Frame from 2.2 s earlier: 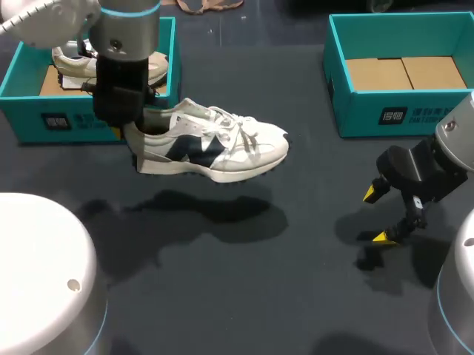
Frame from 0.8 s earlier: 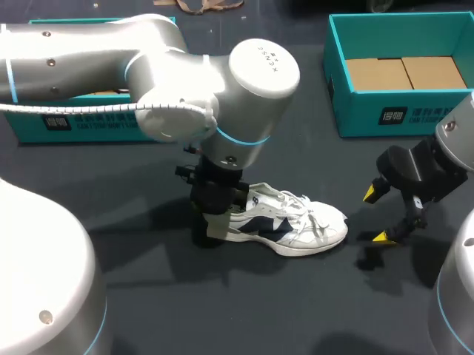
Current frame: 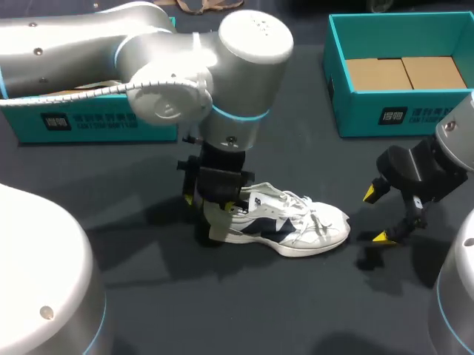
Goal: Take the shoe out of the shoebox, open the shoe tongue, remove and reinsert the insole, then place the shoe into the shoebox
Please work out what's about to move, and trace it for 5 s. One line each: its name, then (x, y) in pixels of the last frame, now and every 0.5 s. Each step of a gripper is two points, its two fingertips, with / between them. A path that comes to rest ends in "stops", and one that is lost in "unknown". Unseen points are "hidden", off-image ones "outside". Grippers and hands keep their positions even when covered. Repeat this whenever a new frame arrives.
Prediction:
robot's left gripper: (220, 207)/(193, 203) (200, 181)/(154, 185) (181, 161)/(138, 178) (170, 148)/(138, 177) (160, 166)/(142, 197) (157, 187)/(146, 218) (156, 185)/(144, 216) (170, 191)/(162, 223) (182, 191)/(174, 221) (200, 197)/(193, 227) (212, 197)/(206, 227)

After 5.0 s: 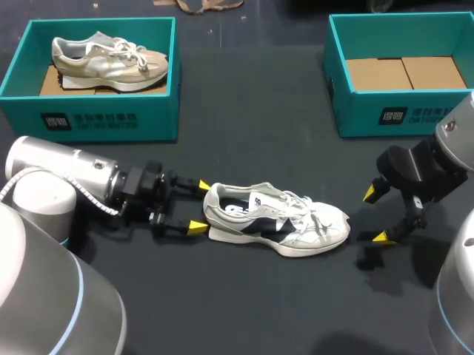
robot's left gripper: (212, 197)/(206, 227) (220, 199)/(214, 230) (229, 202)/(223, 233) (237, 203)/(231, 234) (239, 204)/(236, 234) (241, 204)/(240, 234) stops
robot's right gripper: (376, 243)/(368, 207) (376, 243)/(368, 207) (376, 243)/(368, 207) (376, 243)/(368, 207) (376, 243)/(368, 207) (376, 243)/(368, 207) (374, 236)/(368, 200) (326, 214)/(343, 184) (301, 204)/(331, 180) (260, 204)/(301, 190) (245, 197)/(288, 185)

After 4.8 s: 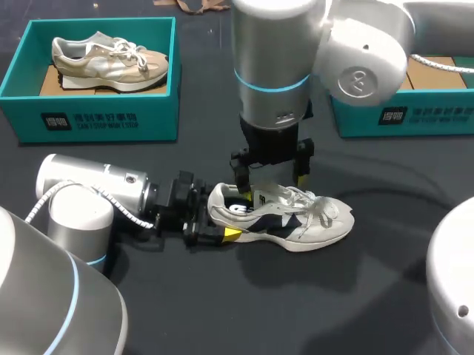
robot's right gripper: (250, 199)/(291, 186) (240, 200)/(282, 189) (244, 204)/(284, 190) (250, 208)/(288, 195) (264, 209)/(302, 199) (280, 199)/(312, 192) (288, 199)/(292, 198) (309, 194)/(310, 194) (318, 196)/(320, 196) (334, 198)/(336, 198) (340, 200)/(341, 200)

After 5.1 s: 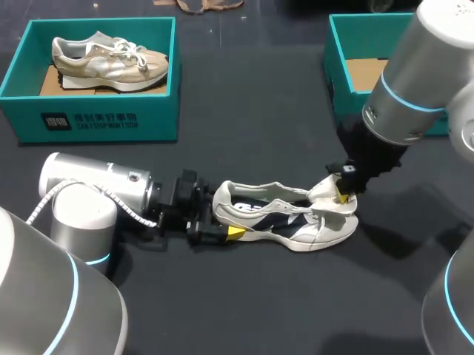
robot's right gripper: (341, 201)/(342, 200) (338, 201)/(355, 199) (345, 208)/(381, 204) (338, 195)/(376, 185) (304, 168)/(336, 138) (267, 176)/(279, 151) (256, 170)/(256, 170) (252, 191)/(252, 191) (254, 192)/(255, 192) (250, 200)/(250, 199) (249, 198)/(249, 198)

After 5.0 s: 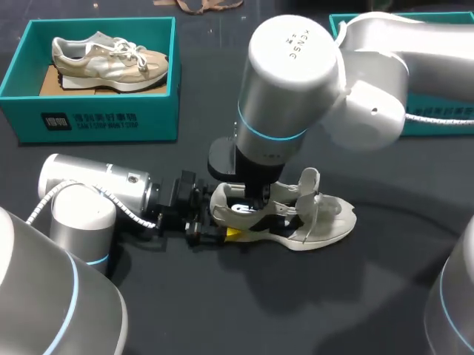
black insole with white logo: (284, 217) (284, 217) (285, 217) (285, 218) (285, 219) (288, 216) (291, 211) (278, 207) (263, 201) (257, 198) (257, 198)
robot's right gripper: (249, 198)/(249, 198) (257, 203)/(257, 203) (278, 217)/(279, 203) (280, 228)/(279, 210) (279, 221)/(279, 220) (279, 219)/(279, 218) (292, 208)/(292, 206) (280, 201)/(280, 200) (260, 197)/(259, 195) (260, 201)/(251, 182) (250, 201)/(246, 188)

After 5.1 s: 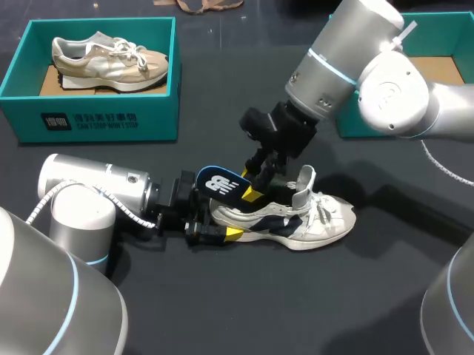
black insole with white logo: (257, 197) (253, 196) (246, 192) (248, 184) (252, 164) (267, 147) (295, 142) (313, 161) (322, 187) (322, 196) (321, 200)
robot's right gripper: (246, 201)/(243, 189) (237, 202)/(237, 199) (225, 192)/(224, 190) (218, 183)/(218, 181) (224, 148)/(223, 147) (239, 132)/(238, 130) (286, 136)/(285, 134) (300, 143)/(299, 142) (316, 174)/(315, 173) (317, 181)/(316, 180) (317, 183)/(316, 181)

